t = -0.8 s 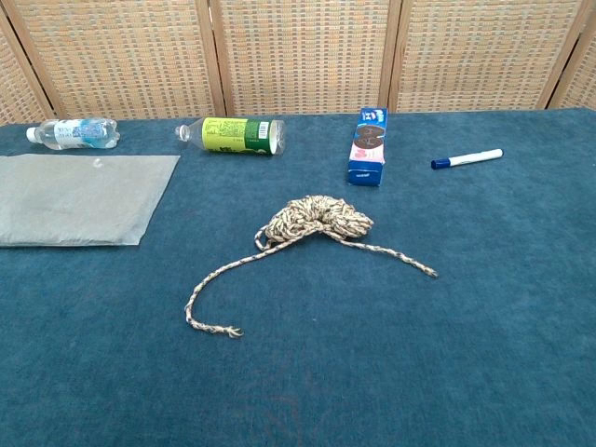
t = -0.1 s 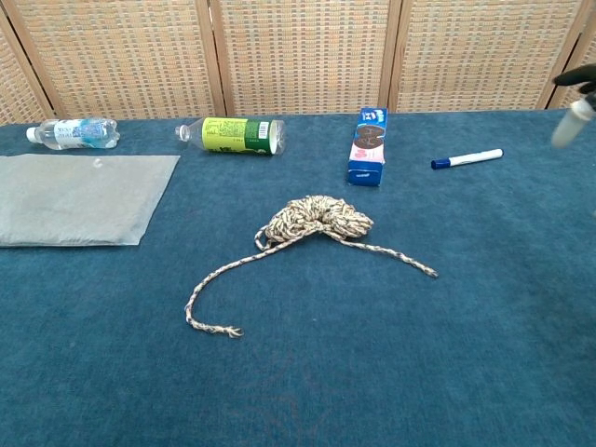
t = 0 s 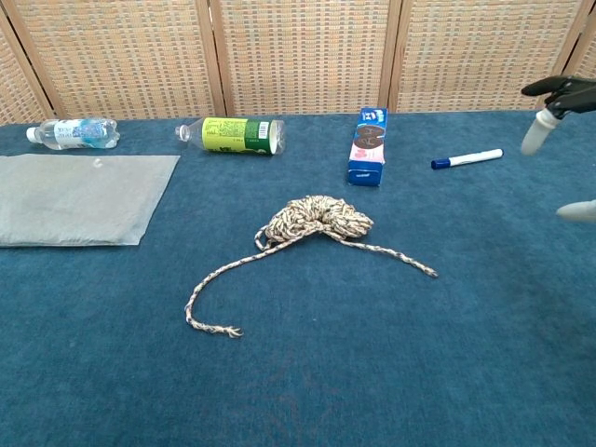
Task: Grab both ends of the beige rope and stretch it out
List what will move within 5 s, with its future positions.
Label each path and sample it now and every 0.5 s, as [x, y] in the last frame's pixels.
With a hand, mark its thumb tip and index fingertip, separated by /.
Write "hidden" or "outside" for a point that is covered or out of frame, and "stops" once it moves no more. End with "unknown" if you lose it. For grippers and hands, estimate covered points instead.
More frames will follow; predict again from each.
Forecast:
left robot hand: outside outside outside outside outside outside [29, 238]/[81, 186] [154, 315]/[177, 294] [185, 325]/[204, 310] [202, 327]/[213, 317] [204, 328]/[208, 324]
right robot hand: [558, 212]/[525, 153] [446, 230]/[436, 210] [417, 253]/[412, 236] [412, 271]/[408, 254] [410, 271]/[410, 263] [408, 265]/[409, 260] [405, 262]/[406, 256] [397, 267]/[398, 262] [392, 270]/[393, 266] stops

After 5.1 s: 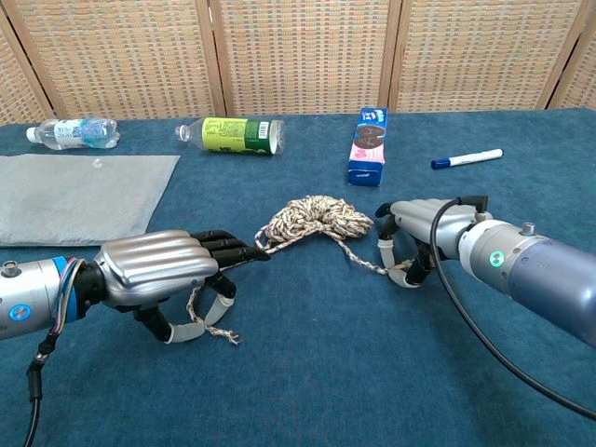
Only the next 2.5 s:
beige rope bundle: [308, 232] [308, 231] [306, 224] [307, 217] [295, 221] [284, 231]
left robot hand: [204, 329]/[207, 325] [200, 322]/[201, 318] [140, 258]/[139, 253] [56, 190]/[57, 184] [6, 182]/[6, 176] [11, 200]/[35, 171]
right robot hand: [388, 272]/[390, 268] [389, 267]/[391, 263] [410, 247]/[410, 242] [481, 207]/[481, 202] [560, 202]/[558, 197] [562, 231]/[526, 176]

